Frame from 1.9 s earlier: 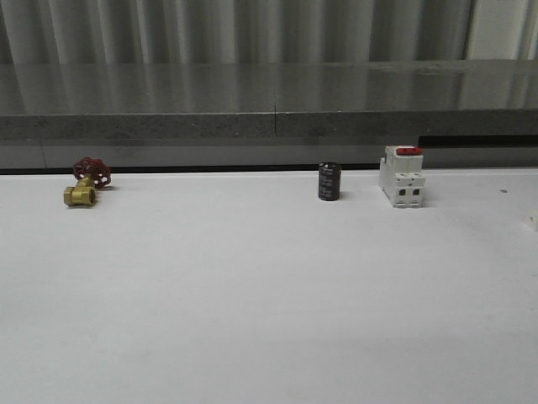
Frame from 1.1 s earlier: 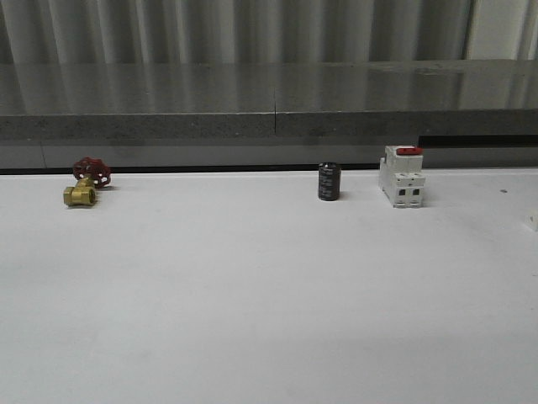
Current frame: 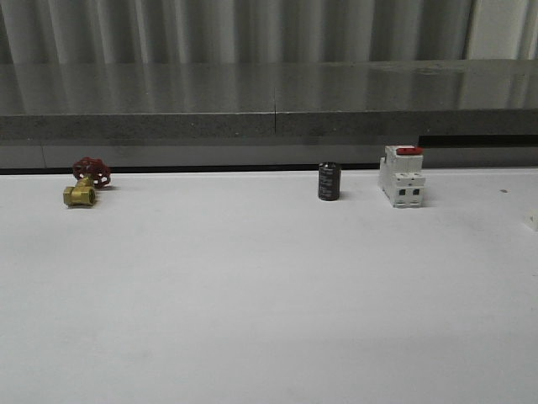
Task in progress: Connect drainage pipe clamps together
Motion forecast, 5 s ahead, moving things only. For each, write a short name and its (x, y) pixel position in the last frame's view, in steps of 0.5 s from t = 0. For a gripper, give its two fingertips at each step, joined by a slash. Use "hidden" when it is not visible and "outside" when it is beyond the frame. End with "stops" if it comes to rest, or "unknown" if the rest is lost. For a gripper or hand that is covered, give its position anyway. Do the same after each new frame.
white half-ring pipe clamp: hidden hidden hidden hidden hidden hidden hidden hidden (24, 138) (113, 179) (182, 221)
robot's left gripper: outside outside outside outside outside outside outside outside outside (90, 172)/(106, 172) (157, 218)/(171, 218)

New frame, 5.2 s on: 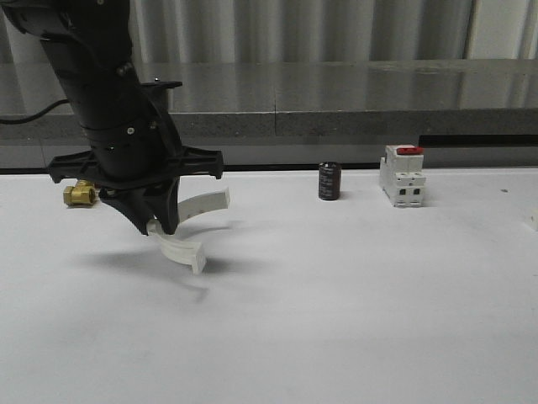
white half-ring pipe clamp: (188, 231) (203, 257) stops
robot's left gripper: (158, 231)/(172, 231) (171, 256)/(186, 257) (154, 257)/(203, 259) (109, 157)/(165, 162) outside outside outside outside stops

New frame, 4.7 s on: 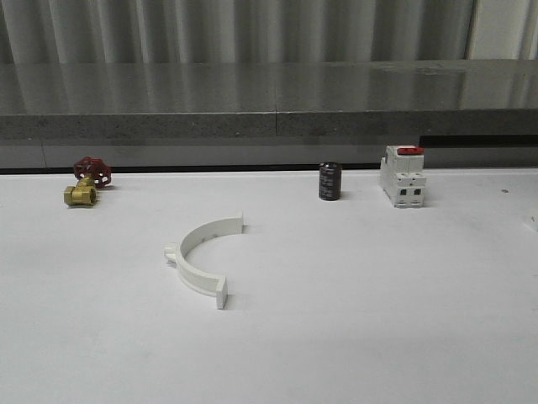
white half-ring pipe clamp: (535, 221) (535, 221) (535, 221) (535, 221) (535, 221) (533, 214) (507, 192) (405, 200) (316, 218) (284, 246) (267, 252)
robot's right gripper: outside outside outside outside outside outside outside (393, 188)/(414, 190) (325, 211)/(345, 211) (302, 233)/(322, 233) (287, 245)/(306, 247)

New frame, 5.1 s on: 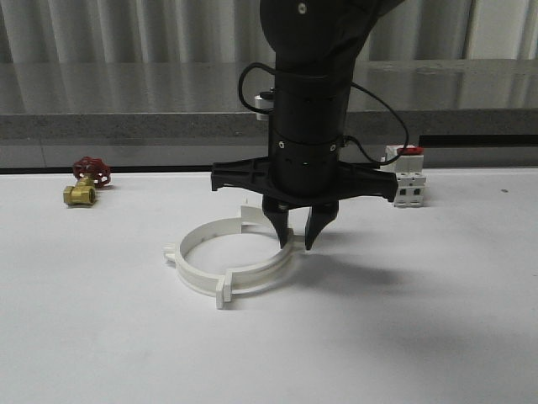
robot's right gripper: (286, 245)/(306, 246) (285, 245)/(305, 247) (271, 243)/(317, 248) (293, 176)/(341, 175) (532, 34)/outside outside outside outside outside outside outside

